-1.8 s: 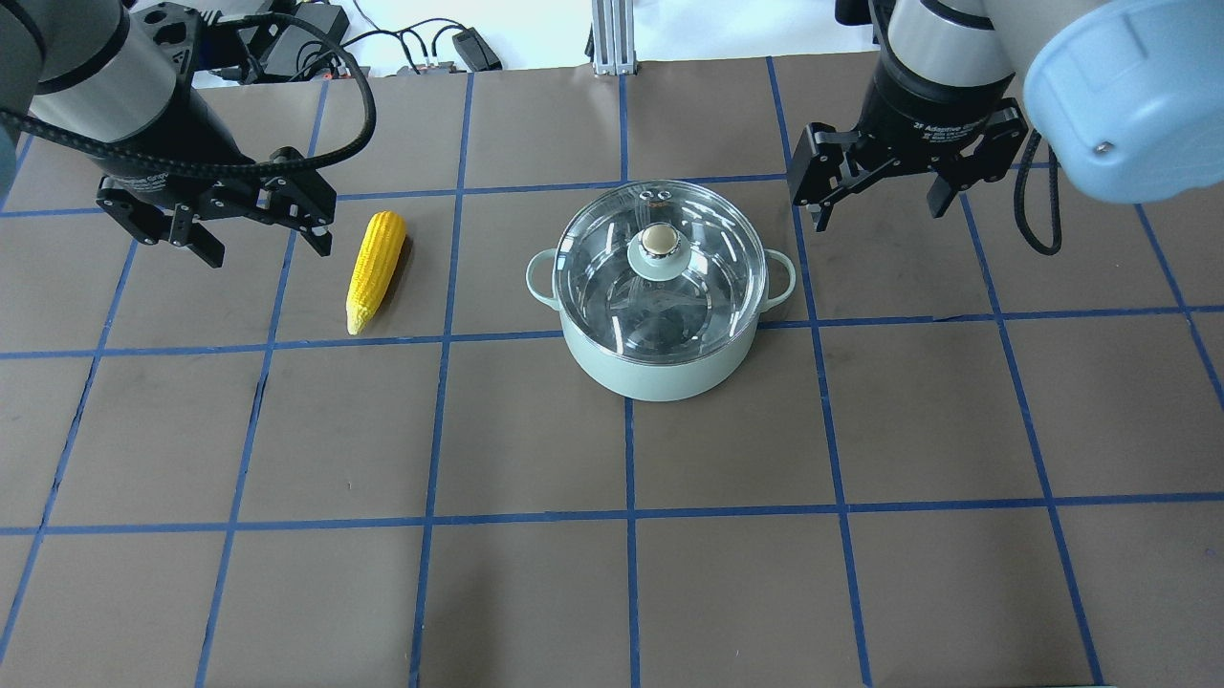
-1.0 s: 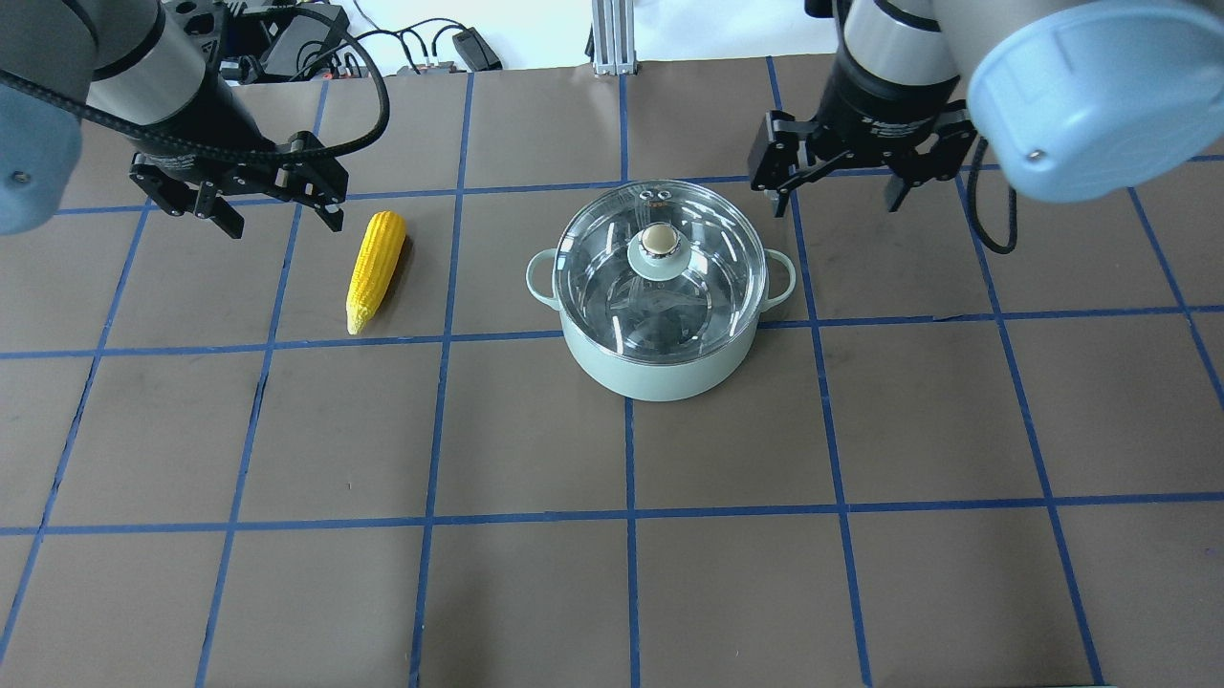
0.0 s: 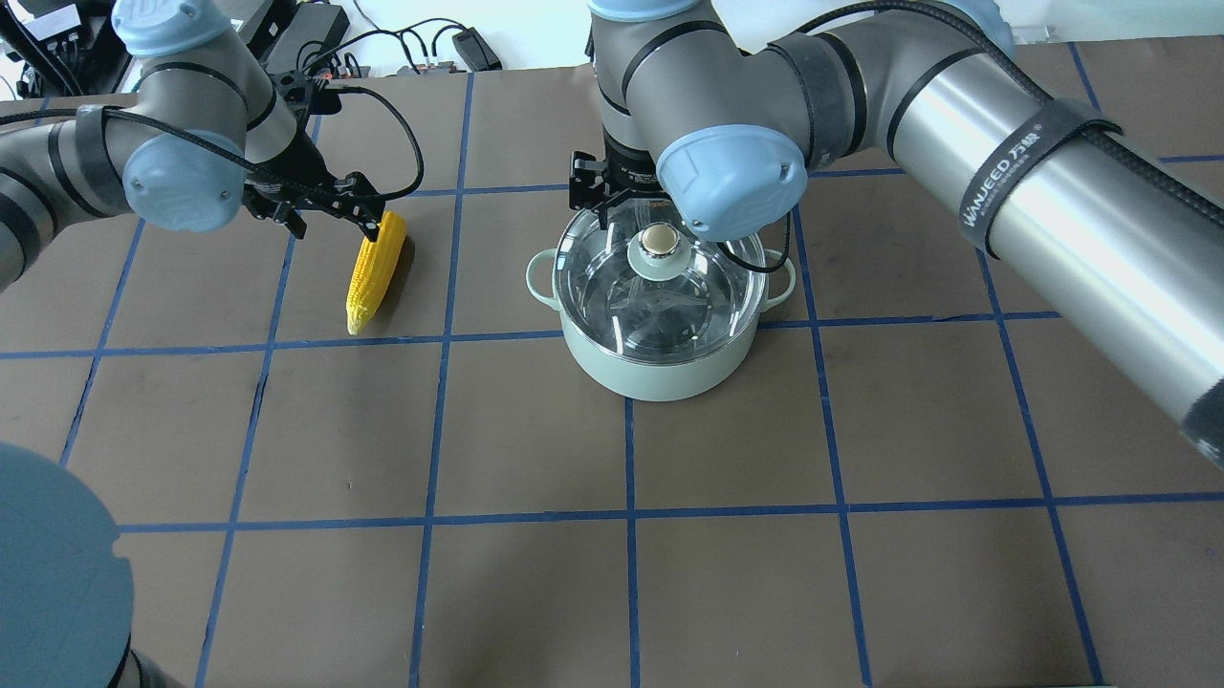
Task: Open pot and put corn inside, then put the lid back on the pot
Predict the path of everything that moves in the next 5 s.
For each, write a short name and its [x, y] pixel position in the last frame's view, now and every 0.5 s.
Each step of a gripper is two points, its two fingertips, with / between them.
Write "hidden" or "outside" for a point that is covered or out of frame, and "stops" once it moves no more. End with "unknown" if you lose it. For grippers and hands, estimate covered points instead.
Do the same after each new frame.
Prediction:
yellow corn cob: [375, 271] [375, 271] [375, 271] [376, 268] [406, 249] [435, 231] [474, 220] [549, 239] [623, 258] [654, 266] [661, 280]
glass pot lid with knob: [660, 271] [660, 271] [660, 271] [668, 269] [749, 247] [831, 226] [901, 211] [930, 222] [960, 233] stops
robot's left gripper: [306, 233]/[373, 235] [336, 261]/[396, 265] [347, 269]/[403, 273] [364, 270]/[392, 271] [366, 256]/[395, 256] [400, 243]/[423, 242] [472, 196]/[498, 194] [585, 210]/[612, 207] [622, 250]/[648, 247] [645, 254]/[670, 251] [651, 270]/[675, 266]
robot's right gripper: [607, 223]/[689, 225] [609, 231]/[690, 233] [623, 245]/[699, 245] [632, 249]/[686, 250] [638, 235]/[681, 236] [705, 185]/[756, 188] [896, 177]/[955, 177] [926, 196]/[985, 195] [937, 198]/[997, 194] stops

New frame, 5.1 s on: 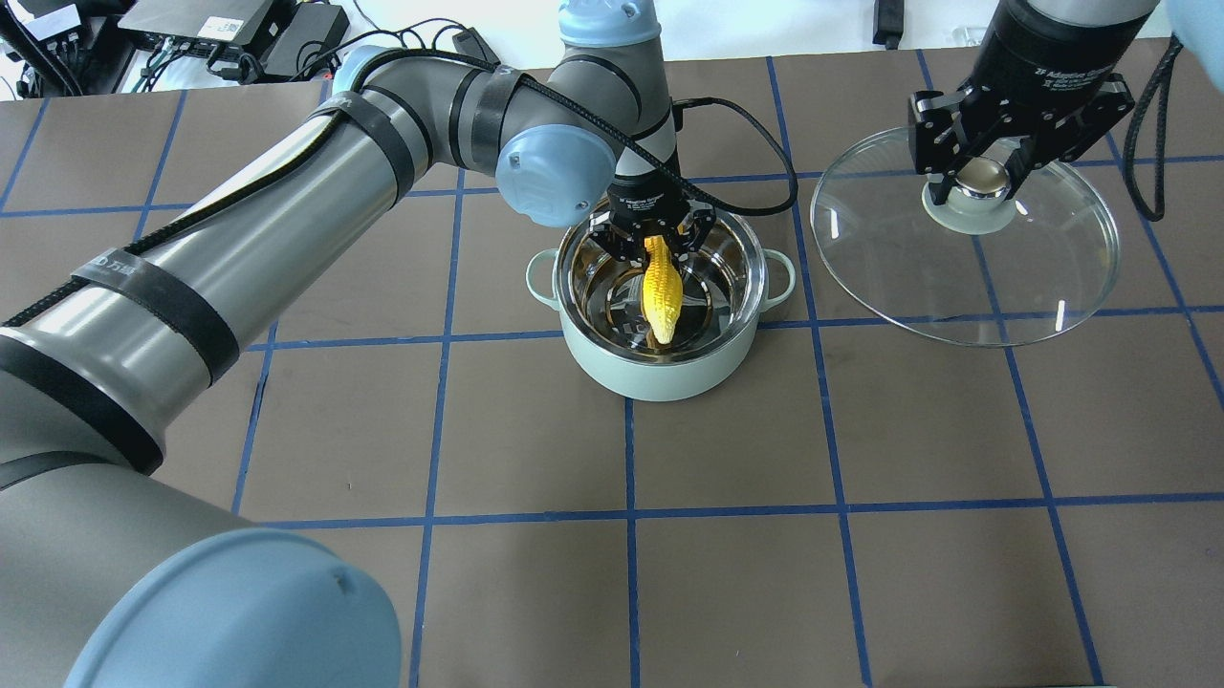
glass pot lid with knob: [966, 235] [965, 235] [963, 235] [948, 234] [858, 226] [683, 247] [656, 263] stops
robot's left gripper: [651, 273]/[676, 270] [641, 280]/[683, 275] [626, 255]/[688, 246] [567, 196]/[650, 181] [380, 157]/[473, 144] [292, 176]/[392, 163] [262, 175]/[362, 163] [257, 175]/[356, 164] [256, 176]/[355, 165] [243, 177]/[341, 166] [241, 175]/[339, 164]
robot's right gripper: [936, 197]/[996, 193] [935, 197]/[995, 193] [935, 197]/[994, 193] [927, 197]/[986, 193] [827, 188]/[880, 185] [656, 212]/[701, 214] [633, 233]/[676, 235] [634, 242]/[676, 244] stops

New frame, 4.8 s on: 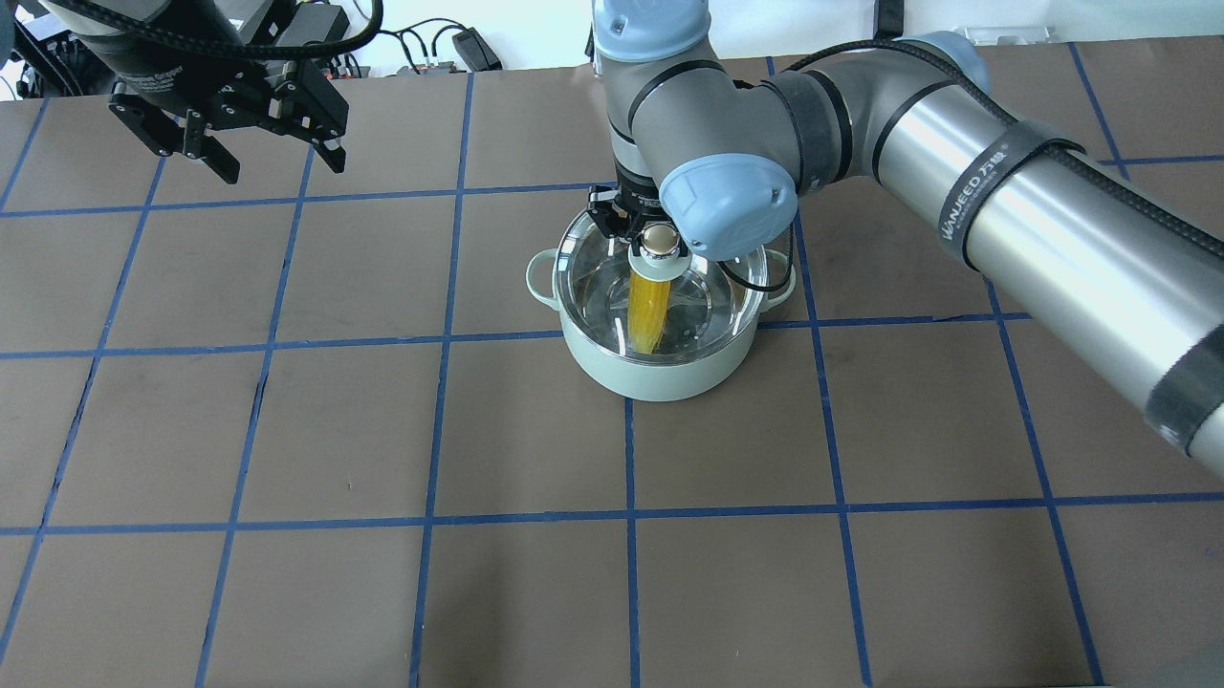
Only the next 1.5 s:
robot's right gripper: [639, 250]/[681, 251] [628, 240]/[695, 240] [648, 218]/[743, 215] [765, 177]/[870, 174]

